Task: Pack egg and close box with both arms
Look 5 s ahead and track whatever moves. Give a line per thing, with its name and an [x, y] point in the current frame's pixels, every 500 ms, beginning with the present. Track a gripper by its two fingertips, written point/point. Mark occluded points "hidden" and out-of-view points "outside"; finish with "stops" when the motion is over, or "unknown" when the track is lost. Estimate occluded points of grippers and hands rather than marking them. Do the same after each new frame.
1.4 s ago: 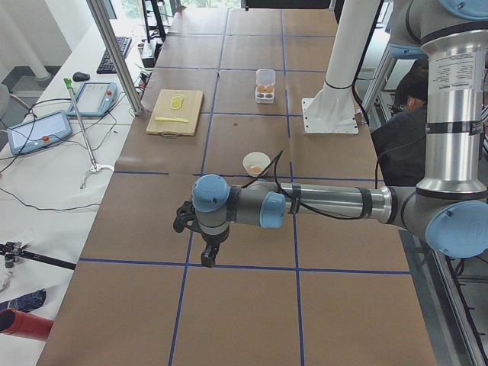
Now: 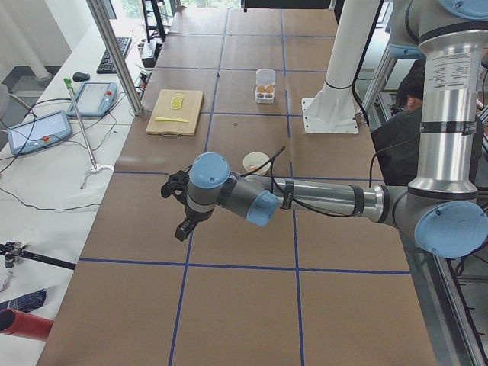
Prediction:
robot's left gripper: [183, 234]/[202, 214] [165, 211]/[188, 195] [183, 188]/[202, 173] [209, 174]/[223, 157] [240, 160]/[245, 146] [252, 164]/[255, 153] [255, 171]/[257, 161] stops

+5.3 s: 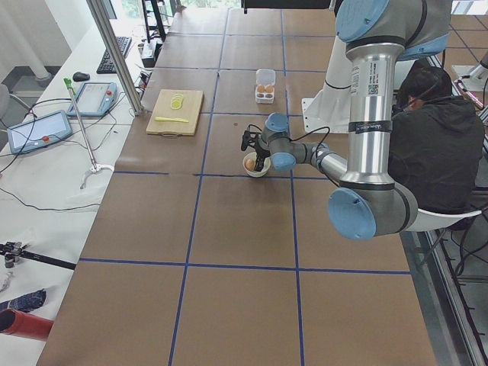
robot's left gripper: [256, 170]/[258, 158] [255, 171]/[258, 159] [255, 172]/[258, 159] [254, 172]/[256, 159] [249, 168]/[252, 155] [246, 166]/[248, 153] stops

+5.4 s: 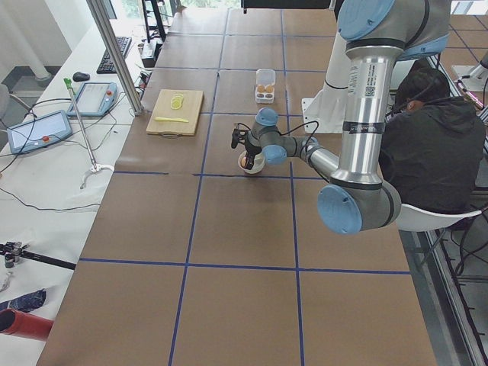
brown egg: [245, 162] [245, 160] [246, 157] [246, 139] [245, 117] [253, 105] [262, 94] [266, 92] stops
robot's left gripper: [246, 169]/[247, 158] [246, 166]/[247, 156] [245, 160]/[247, 149] [247, 145]/[249, 133] [245, 122]/[248, 110] [258, 101]/[260, 88] [263, 90]/[265, 78] [267, 91]/[268, 79] stops

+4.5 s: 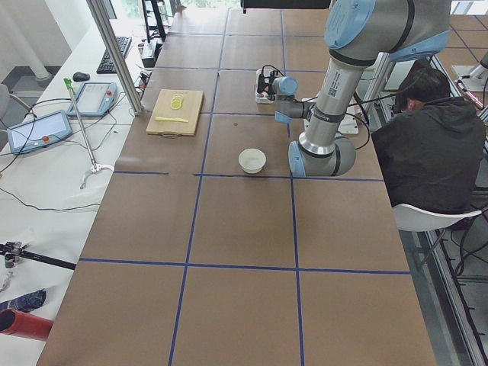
robot's left gripper: [268, 92]/[269, 80] [268, 93]/[270, 79] [266, 94]/[268, 77] [250, 105]/[254, 88] [215, 133]/[225, 118] [182, 183]/[201, 172] [187, 270]/[204, 248] [215, 294]/[223, 264] [210, 279]/[219, 249] [204, 269]/[214, 240] [201, 265]/[211, 236]
robot's right gripper: [245, 14]/[243, 8] [245, 14]/[243, 8] [245, 14]/[243, 8] [246, 14]/[244, 8] [244, 13]/[243, 7] [243, 12]/[242, 6] [244, 13]/[243, 7] [242, 14]/[240, 9] [245, 32]/[244, 28] [252, 54]/[252, 54] [253, 66]/[253, 66]

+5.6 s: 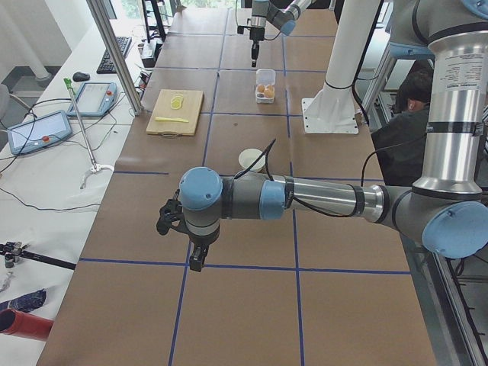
robot's left gripper: [200, 264]/[211, 235] [201, 264]/[211, 236] [200, 263]/[211, 235] [199, 262]/[209, 233] [198, 261]/[209, 232] [197, 260]/[208, 232] [198, 262]/[209, 234] [209, 271]/[218, 242] [213, 274]/[222, 245] [216, 276]/[224, 247] [221, 279]/[229, 250]
robot's right gripper: [254, 68]/[254, 68] [253, 66]/[253, 66] [258, 71]/[258, 71] [258, 74]/[258, 74] [259, 76]/[259, 76] [255, 71]/[255, 71] [247, 47]/[247, 47] [243, 21]/[243, 21] [249, 15]/[248, 10] [252, 14]/[251, 7] [251, 10]/[251, 4]

